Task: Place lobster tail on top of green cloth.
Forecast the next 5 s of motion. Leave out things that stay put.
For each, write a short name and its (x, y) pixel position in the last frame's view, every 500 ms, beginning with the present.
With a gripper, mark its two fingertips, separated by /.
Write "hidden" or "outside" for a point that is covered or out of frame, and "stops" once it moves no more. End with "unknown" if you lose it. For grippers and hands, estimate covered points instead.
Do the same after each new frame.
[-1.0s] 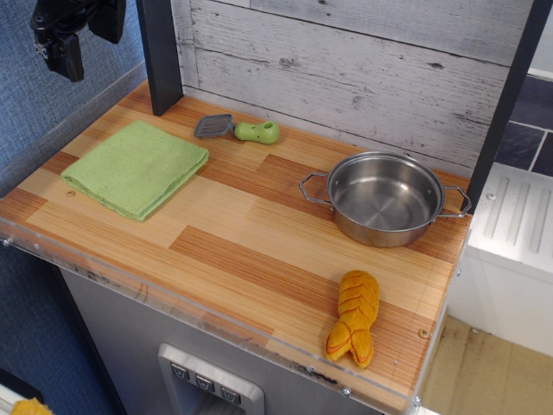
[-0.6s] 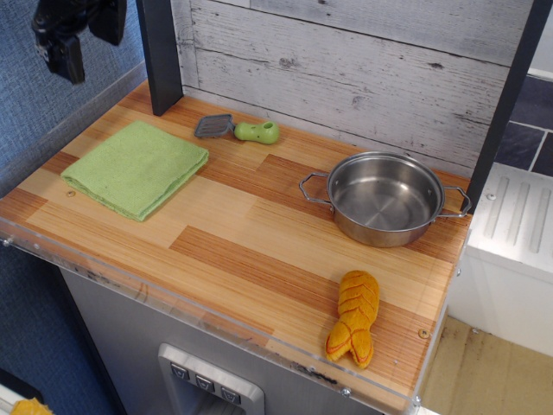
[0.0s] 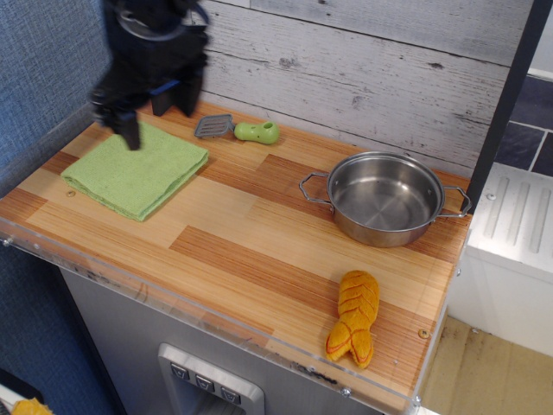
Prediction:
orange lobster tail toy: (354, 318) (354, 318) (354, 318) (354, 318) (353, 317) (343, 315) (335, 287) (300, 198) (246, 109) (200, 104) (156, 117)
black robot gripper: (134, 149)/(188, 115) (196, 199)/(263, 173) (257, 226)/(332, 215) (290, 275)/(366, 278) (303, 313)/(378, 324) (317, 314)/(361, 321) (314, 287)/(354, 294) (278, 201)/(320, 202) (227, 122)/(269, 120) (184, 118)/(220, 115) (139, 129)/(173, 126)

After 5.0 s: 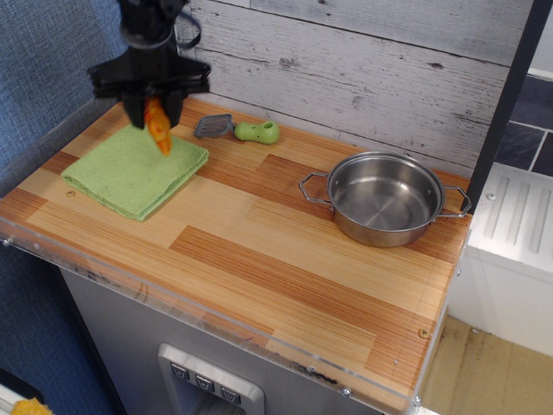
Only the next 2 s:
orange lobster tail toy: (156, 117) (136, 145) (131, 158) (125, 165) (122, 169)
black robot gripper: (139, 129)/(173, 126) (120, 155)/(153, 152) (114, 172)/(151, 166) (103, 161)/(155, 151) (90, 118)/(153, 105)

